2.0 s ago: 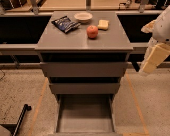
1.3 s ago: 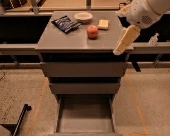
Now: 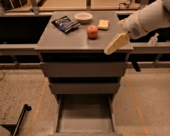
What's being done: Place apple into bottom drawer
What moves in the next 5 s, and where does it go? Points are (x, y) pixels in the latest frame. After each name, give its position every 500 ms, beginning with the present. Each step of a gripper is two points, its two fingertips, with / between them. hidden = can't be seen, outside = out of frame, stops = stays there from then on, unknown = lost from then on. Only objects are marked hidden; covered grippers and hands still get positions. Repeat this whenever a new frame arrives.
red apple: (92, 32) (92, 32) (92, 32) (92, 32) (92, 32) (92, 32) (91, 31) (90, 31) (89, 32) (89, 32) (91, 34)
robot gripper: (106, 53)/(118, 23) (101, 47)/(112, 22) (97, 45)/(109, 23) (94, 45)/(105, 23) (89, 43)/(101, 24) (85, 41)/(97, 24) (81, 39)/(94, 24) (82, 38)/(91, 25) (82, 37)/(88, 26) (84, 37)/(87, 28) (86, 40)/(89, 30)

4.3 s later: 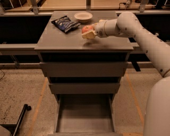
red apple: (88, 32) (90, 34) (94, 39) (102, 49) (103, 54) (102, 56) (101, 64) (101, 78) (102, 92) (101, 96) (99, 101)
robot gripper: (83, 36)/(87, 27) (85, 39)/(88, 29) (89, 45)/(92, 34) (99, 56)/(98, 44) (101, 61)/(100, 49) (100, 63)/(99, 51) (99, 71)/(98, 58) (99, 85)/(98, 73) (100, 99)/(99, 87) (99, 104)/(98, 92) (97, 108)/(97, 96)

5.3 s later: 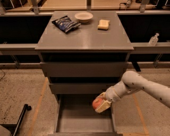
red apple: (98, 104) (98, 106) (98, 107) (95, 107) (93, 108) (92, 109) (90, 110) (90, 112) (90, 114) (90, 115) (89, 116)
robot gripper: (97, 111)/(96, 99) (96, 113)/(96, 101) (96, 114)/(97, 102) (93, 113)/(93, 102) (91, 113)/(91, 103) (90, 114)/(90, 105) (88, 116)/(89, 106) (88, 117)/(89, 108) (88, 119)/(89, 110) (88, 120)/(89, 111) (87, 121)/(88, 112)

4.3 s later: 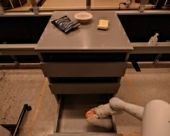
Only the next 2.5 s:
red apple: (90, 115) (89, 115) (88, 116) (87, 116) (87, 118) (87, 120)
robot gripper: (88, 120)/(89, 111) (87, 121)/(88, 112) (86, 121)/(88, 112) (85, 122)/(87, 112) (84, 123)/(86, 114) (84, 124)/(86, 116)

